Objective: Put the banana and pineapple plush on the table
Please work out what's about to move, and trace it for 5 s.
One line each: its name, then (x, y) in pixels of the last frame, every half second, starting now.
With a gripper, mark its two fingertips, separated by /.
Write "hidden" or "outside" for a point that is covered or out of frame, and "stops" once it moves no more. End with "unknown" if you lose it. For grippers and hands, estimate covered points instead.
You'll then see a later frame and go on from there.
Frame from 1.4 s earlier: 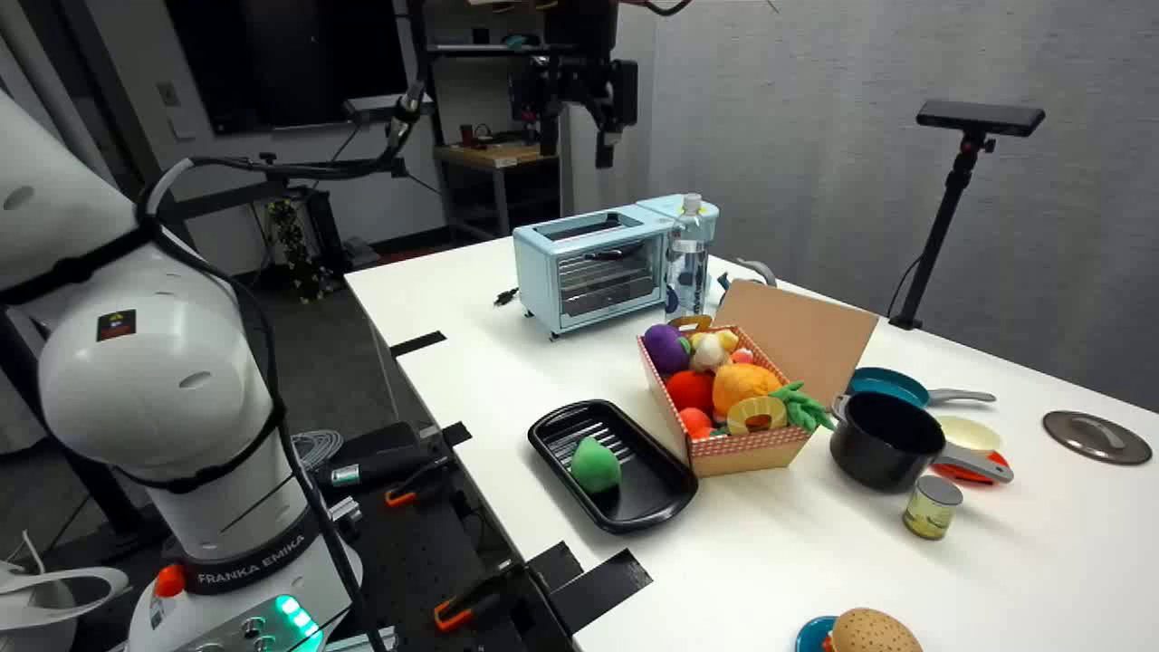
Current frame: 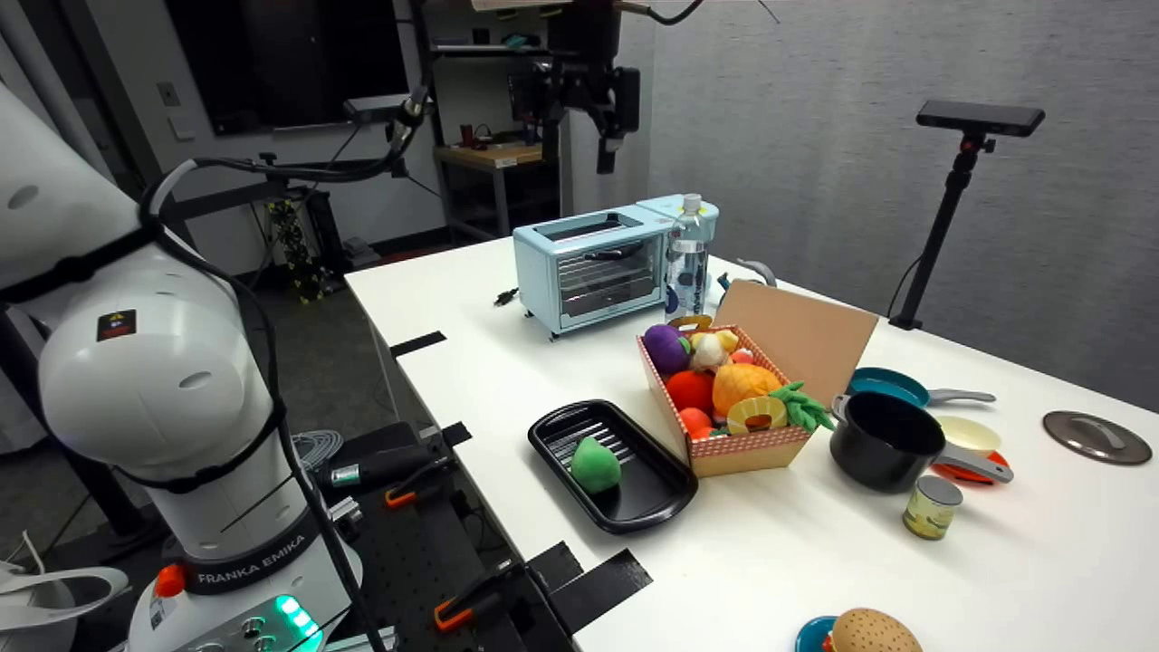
gripper: (606, 172)/(555, 161) (606, 172)/(555, 161) (608, 161)/(556, 149) (625, 168)/(573, 153) (665, 200)/(612, 185) (687, 237)/(635, 221) (722, 261)/(668, 246) (743, 285)/(689, 269) (753, 298)/(700, 281) (750, 300)/(697, 285) (755, 317)/(703, 302)

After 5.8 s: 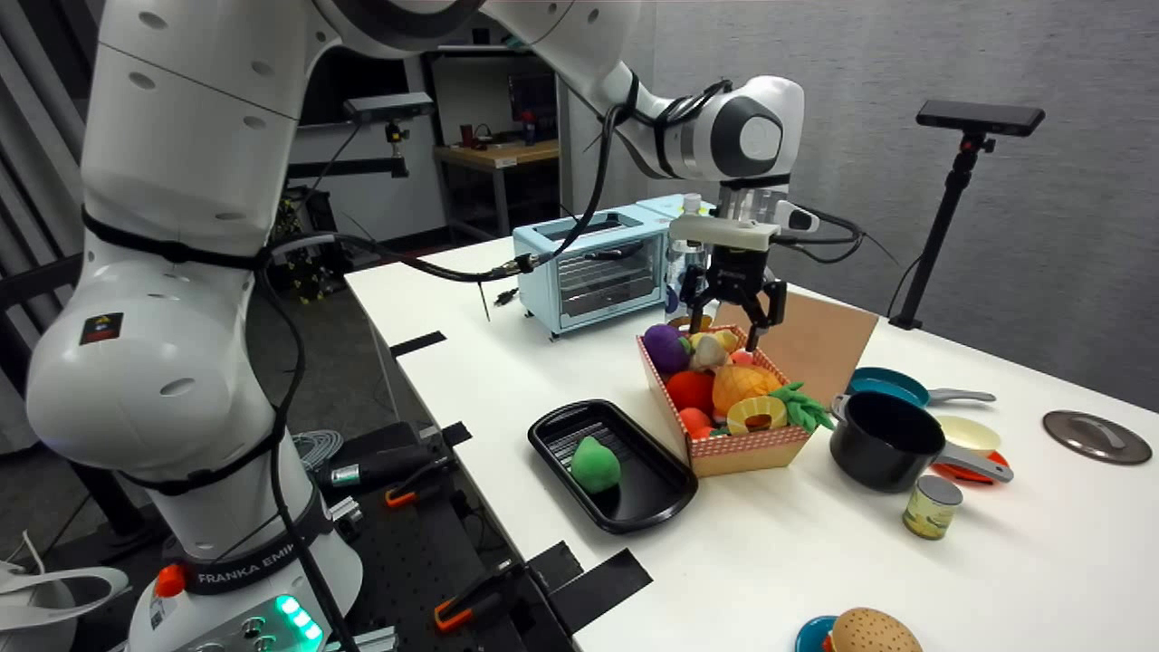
yellow banana plush: (713, 350) (713, 350) (713, 350) (714, 350) (715, 352) (718, 348) (735, 316) (754, 269) (785, 260) (814, 258) (844, 258)
pineapple plush: (761, 395) (761, 395) (761, 395) (761, 395) (760, 395) (758, 393) (758, 375) (764, 336) (782, 335) (798, 337) (815, 340)
gripper: (750, 349)/(697, 334) (739, 361)/(686, 344) (749, 352)/(693, 340) (748, 358)/(693, 346) (734, 367)/(703, 360) (722, 367)/(715, 365) (742, 321)/(737, 320) (762, 276)/(756, 275) (788, 267)/(782, 266) (815, 265)/(809, 263) (837, 265)/(832, 263)

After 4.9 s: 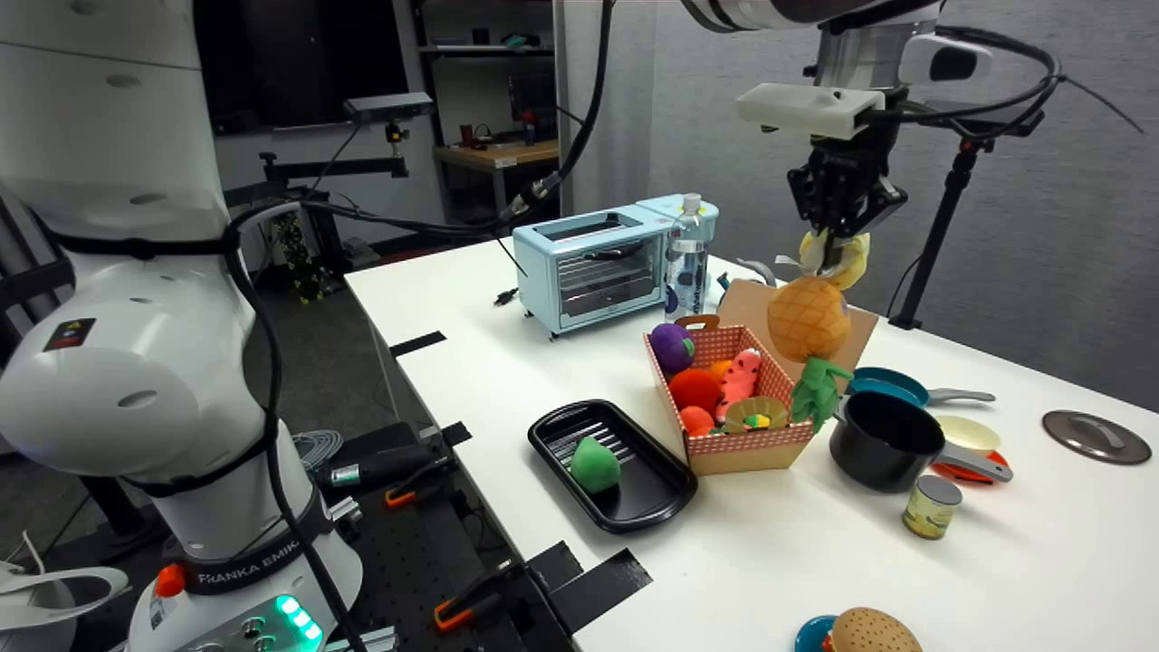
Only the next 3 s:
yellow banana plush: (835, 257) (867, 259) (912, 260) (931, 291) (868, 417) (900, 508) (925, 551)
pineapple plush: (809, 339) (831, 343) (862, 351) (881, 396) (854, 553) (847, 560) (847, 563)
gripper: (830, 266)/(824, 263) (858, 266)/(852, 262) (906, 270)/(900, 266) (933, 280)/(916, 268) (945, 290)/(895, 253) (948, 291)/(889, 249) (932, 293)/(875, 252)

